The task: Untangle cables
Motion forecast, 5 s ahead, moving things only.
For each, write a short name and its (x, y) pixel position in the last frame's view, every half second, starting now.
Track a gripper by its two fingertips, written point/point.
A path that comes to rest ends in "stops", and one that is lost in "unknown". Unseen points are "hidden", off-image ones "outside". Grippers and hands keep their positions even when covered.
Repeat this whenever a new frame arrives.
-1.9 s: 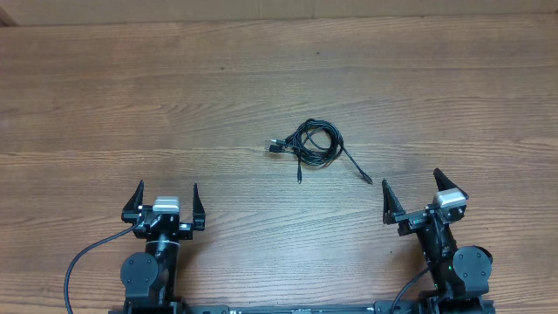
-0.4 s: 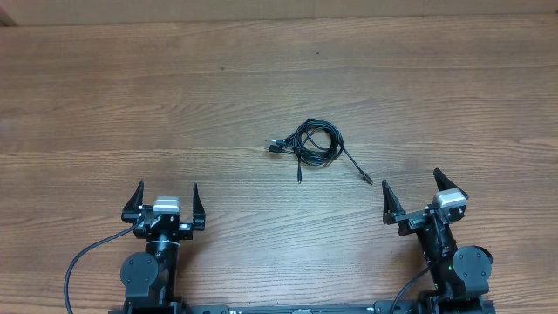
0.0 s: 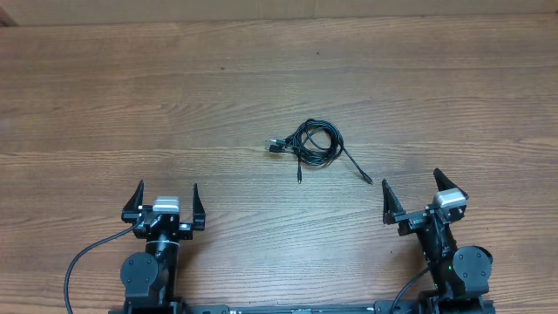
robot's left gripper: (143, 183)/(193, 186) (143, 183)/(193, 186) (145, 183)/(194, 186) (148, 191)/(196, 195) (153, 204)/(204, 214) (160, 204)/(210, 214) (170, 202)/(216, 209) (187, 190)/(229, 197) (192, 186)/(233, 189) (200, 176)/(240, 182) (218, 158)/(258, 173)

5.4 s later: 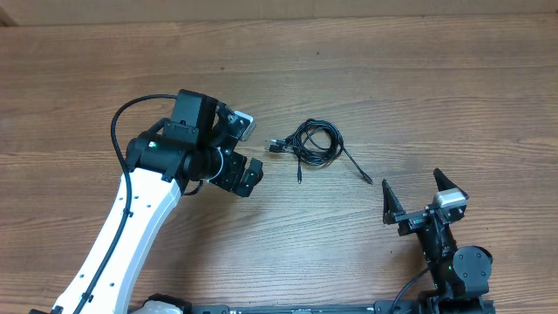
robot's left gripper: (223, 157)/(261, 175) (223, 156)/(261, 175) (223, 155)/(261, 175) (225, 146)/(263, 167) (233, 142)/(270, 163) (249, 142)/(283, 165) stops

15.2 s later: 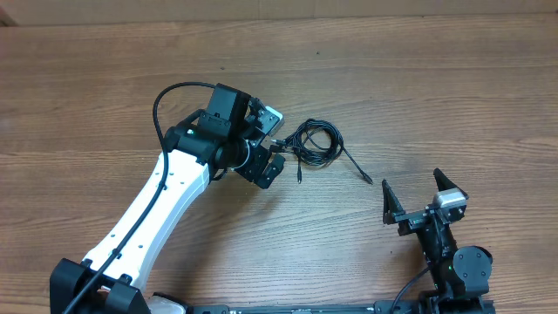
robot's left gripper: (246, 144)/(280, 168) (246, 144)/(280, 168) (251, 129)/(285, 154) (262, 123)/(294, 151) (269, 121)/(300, 150) (264, 135)/(295, 163) (262, 139)/(294, 167) stops

